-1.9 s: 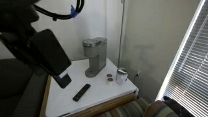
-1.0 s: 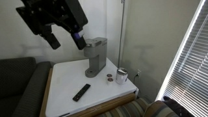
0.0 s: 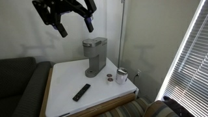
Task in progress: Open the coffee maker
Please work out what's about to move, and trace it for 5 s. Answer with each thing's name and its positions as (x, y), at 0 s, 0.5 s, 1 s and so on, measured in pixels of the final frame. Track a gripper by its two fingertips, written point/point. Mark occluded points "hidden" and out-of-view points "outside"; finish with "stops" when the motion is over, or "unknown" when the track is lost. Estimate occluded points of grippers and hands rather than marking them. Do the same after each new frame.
gripper: (91, 31)/(67, 36) (95, 12)/(74, 21) (95, 12)/(79, 18) (94, 15)/(79, 19) (92, 14)/(77, 18) (89, 11)/(74, 12) (90, 12)/(76, 11) (86, 14)/(72, 13) (83, 18)/(69, 17) (83, 26)/(76, 25) (83, 27)/(82, 27)

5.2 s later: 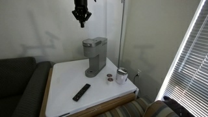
gripper: (83, 27)/(83, 27) (83, 32)/(83, 32) (86, 34)/(86, 34) (87, 32)/(87, 32) (89, 35)/(89, 35) (89, 37)/(89, 37) (89, 40)/(88, 40) stops

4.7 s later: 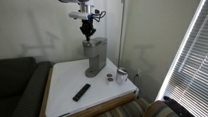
gray coffee maker: (95, 56) (95, 56) (95, 56) (95, 56) (95, 56) (95, 56) (95, 56) (95, 56) (95, 57) (92, 57) (90, 58)
gripper: (88, 41)/(88, 41) (86, 41)/(86, 41) (88, 41)/(88, 41) (94, 42)/(94, 42) (93, 41)/(93, 41) (90, 41)/(90, 41) (90, 41)/(90, 41) (89, 42)/(89, 42) (89, 42)/(88, 42) (87, 43)/(87, 43) (83, 44)/(83, 44)

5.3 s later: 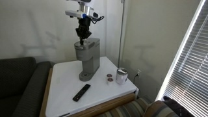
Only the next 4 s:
gripper: (82, 44)/(82, 44) (82, 44)/(82, 44) (82, 43)/(82, 43) (83, 43)/(83, 43) (85, 43)/(85, 43) (87, 40)/(87, 40) (88, 37)/(88, 37) (89, 36)/(87, 35) (90, 35)/(83, 34)

